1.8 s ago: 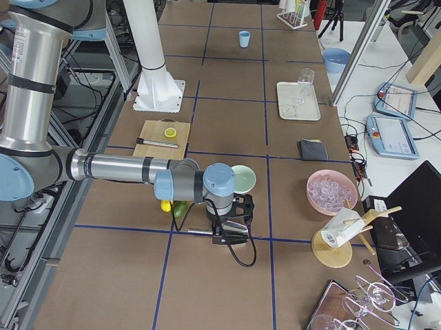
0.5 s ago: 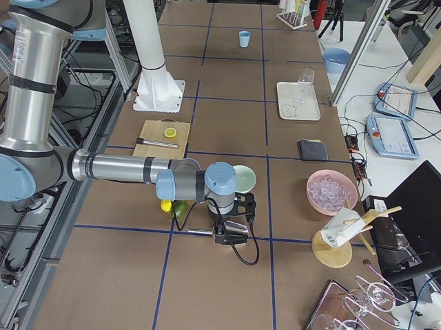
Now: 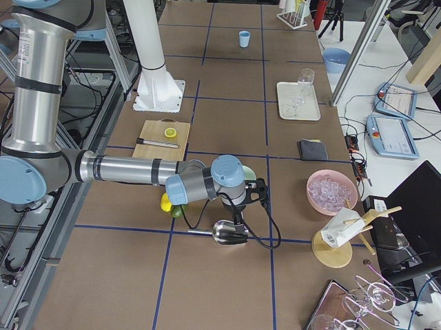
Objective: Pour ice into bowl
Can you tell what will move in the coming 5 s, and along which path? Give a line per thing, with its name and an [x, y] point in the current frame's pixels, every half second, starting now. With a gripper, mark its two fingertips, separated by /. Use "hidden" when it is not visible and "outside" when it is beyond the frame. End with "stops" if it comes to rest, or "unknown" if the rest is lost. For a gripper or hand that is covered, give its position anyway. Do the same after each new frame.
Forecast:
light green bowl: [242, 179] [242, 179] [242, 179] [242, 176] [243, 171] [244, 166] [245, 151] [246, 127] [247, 104] [245, 101] [244, 97]
robot's right gripper: [236, 204]/[240, 228] [239, 195]/[245, 217] [238, 178]/[242, 197] [239, 180]/[241, 195] [239, 186]/[240, 195] [241, 186]/[241, 187] [252, 158]/[252, 159] [257, 131]/[257, 132] [244, 109]/[245, 110] [240, 101]/[240, 101] [240, 102]/[240, 103]

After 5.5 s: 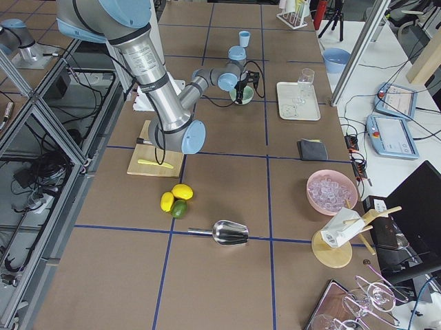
robot's left gripper: outside/[243, 2] outside/[243, 2] outside/[244, 2] outside/[249, 0] outside outside [265, 3]/[259, 8] [258, 16]/[254, 22] [252, 21]/[249, 27] [247, 26]/[245, 33] [244, 31]/[244, 38]
robot's right gripper: [244, 96]/[243, 103] [259, 90]/[259, 103] [266, 115]/[271, 130] [258, 167]/[266, 186] [236, 201]/[239, 225] [232, 205]/[234, 229] stops

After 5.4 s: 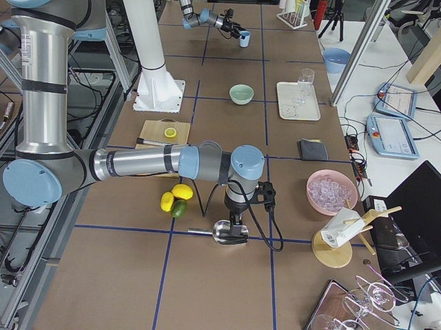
light blue cup: [244, 39] [244, 39] [244, 39] [245, 40] [246, 41] [247, 42] [251, 50] [255, 57] [252, 63] [247, 69] [248, 71]
robot's left gripper: [244, 34]/[243, 40] [243, 38]/[243, 45] [243, 41]/[243, 47] [244, 43]/[244, 48] [245, 42]/[243, 47] [247, 46]/[244, 52] [252, 51]/[247, 58] [258, 61]/[253, 69] [255, 68]/[250, 77] stops
robot's right gripper: [232, 206]/[233, 231] [232, 207]/[233, 231] [232, 207]/[233, 231] [232, 207]/[233, 231] [233, 207]/[234, 231] [233, 210]/[235, 234] [236, 217]/[238, 242] [235, 218]/[237, 242] [235, 218]/[236, 243] stops

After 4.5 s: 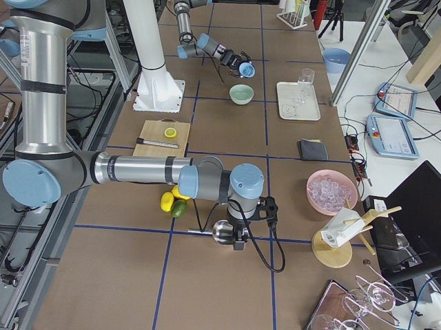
light blue cup: [247, 69] [248, 71] [250, 71] [252, 69] [251, 69] [250, 70] [249, 70] [249, 67] [250, 58] [251, 50] [249, 43]
clear ice cubes: hidden hidden hidden hidden [245, 87] [243, 90] [242, 93] stops
robot's left gripper: [252, 69]/[247, 79] [254, 69]/[248, 78] [256, 67]/[251, 75] [257, 66]/[253, 72] [256, 65]/[253, 71] [253, 69]/[250, 74] [252, 69]/[249, 74] [257, 62]/[254, 70] [261, 55]/[255, 66] [256, 52]/[250, 61] [254, 45]/[249, 52]
robot's right gripper: [235, 220]/[236, 245] [235, 221]/[236, 247] [236, 222]/[236, 248] [235, 224]/[235, 250] [232, 227]/[231, 254] stops

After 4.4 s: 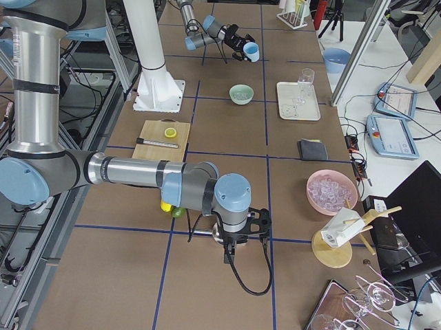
light blue cup: [252, 52] [250, 44] [248, 37] [247, 33] [247, 33] [247, 32] [246, 34] [245, 36] stops
robot's left gripper: [257, 53]/[251, 63] [254, 47]/[249, 54] [249, 39]/[246, 44] [248, 35]/[246, 40] [248, 34]/[246, 39] [247, 36]/[246, 41] [246, 38]/[245, 43] [244, 40]/[243, 45] stops
robot's right gripper: [231, 230]/[230, 257] [232, 230]/[230, 257] [233, 227]/[230, 254] [234, 222]/[233, 248] [234, 222]/[233, 247] [234, 221]/[233, 247] stops

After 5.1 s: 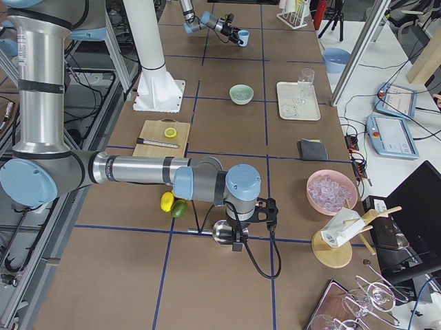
robot's left gripper: [243, 39]/[241, 46] [244, 38]/[242, 44] [244, 38]/[242, 44] [244, 37]/[242, 43] [244, 32]/[241, 38] [248, 27]/[245, 33] [252, 23]/[248, 30] [257, 16]/[252, 24] outside/[258, 9] outside/[254, 5] outside/[247, 4]
robot's right gripper: [237, 220]/[237, 245] [237, 220]/[237, 245] [237, 220]/[236, 246] [237, 220]/[236, 246] [237, 219]/[237, 245] [238, 219]/[237, 245] [239, 218]/[239, 244] [241, 217]/[241, 243] [246, 214]/[247, 239] [248, 205]/[250, 230] [249, 178]/[256, 200]

